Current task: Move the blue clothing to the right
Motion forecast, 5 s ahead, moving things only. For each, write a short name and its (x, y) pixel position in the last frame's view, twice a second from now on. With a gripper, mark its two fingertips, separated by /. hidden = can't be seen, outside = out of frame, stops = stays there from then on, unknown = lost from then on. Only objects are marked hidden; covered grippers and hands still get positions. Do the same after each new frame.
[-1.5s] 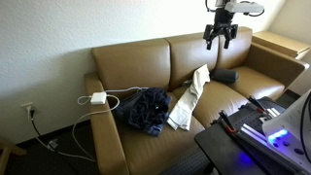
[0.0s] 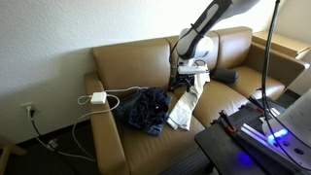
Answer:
dark navy garment: (150, 108) (150, 108) (150, 108) (150, 108) (150, 109) (151, 106) (152, 102) (160, 93) (172, 82) (186, 72) (207, 65)
robot gripper: (172, 91)/(188, 92) (157, 102)/(172, 103) (159, 101)/(173, 103) (157, 104)/(169, 107) (159, 105)/(164, 107) (162, 98)/(165, 99) (165, 89)/(167, 90) (173, 76)/(175, 77) (183, 61)/(185, 63) (197, 51)/(199, 53) (220, 47)/(222, 48)

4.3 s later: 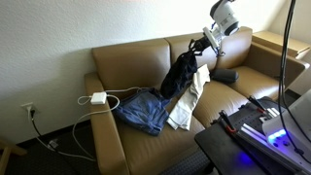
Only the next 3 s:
dark navy garment: (179, 74) (200, 68) (221, 61) (228, 72) (226, 78) stops
robot gripper: (190, 52)/(191, 54) (212, 48)/(214, 50) (235, 44)/(237, 46) (240, 66)/(242, 67) (227, 77)/(230, 78) (221, 72)/(234, 74) (218, 69)/(232, 71)

